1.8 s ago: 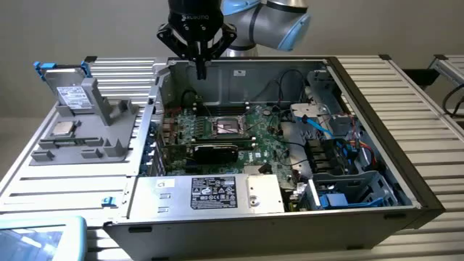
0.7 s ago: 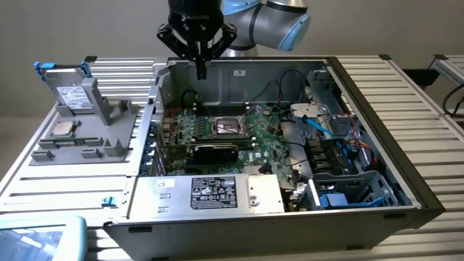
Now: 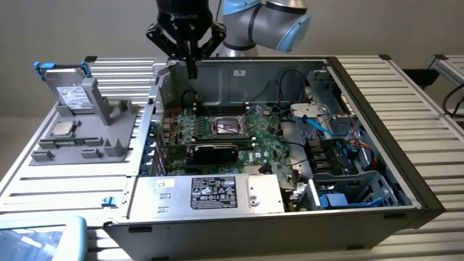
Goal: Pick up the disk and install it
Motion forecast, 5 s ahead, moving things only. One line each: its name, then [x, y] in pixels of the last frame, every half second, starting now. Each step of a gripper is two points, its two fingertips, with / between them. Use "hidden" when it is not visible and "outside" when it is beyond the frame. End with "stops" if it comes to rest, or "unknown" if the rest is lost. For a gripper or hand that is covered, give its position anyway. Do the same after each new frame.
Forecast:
gripper: [195, 77]/[194, 77] [183, 77]/[182, 77] [172, 76]/[171, 76] [161, 75]/[160, 75] [149, 73]/[149, 73] [138, 72]/[138, 72] [126, 72]/[126, 72] [115, 71]/[115, 71] [109, 67]/[109, 67] [105, 64]/[104, 64] [98, 61]/[98, 61]

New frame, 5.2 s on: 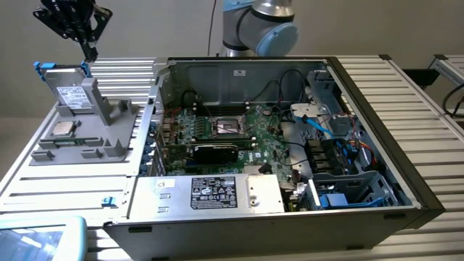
gripper: [95, 61]/[95, 61] [87, 59]/[87, 59] [79, 58]/[79, 58] [74, 57]/[74, 57] [71, 55]/[71, 55] [68, 55]/[67, 55] [64, 54]/[63, 54] [58, 53]/[57, 53] [56, 52]/[55, 52] stops

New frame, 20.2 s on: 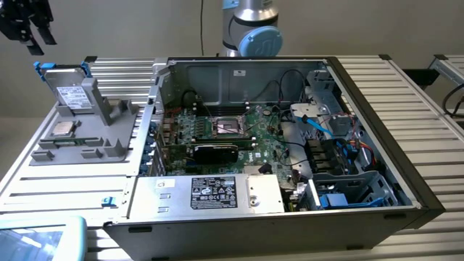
gripper: [54, 49]/[42, 59] [53, 50]/[42, 60] [54, 52]/[42, 62] [54, 56]/[41, 67] [57, 59]/[44, 71] [58, 62]/[47, 74] [60, 65]/[49, 76] [61, 67]/[51, 79] [61, 69]/[51, 81] [61, 71]/[51, 83] [61, 73]/[51, 85]

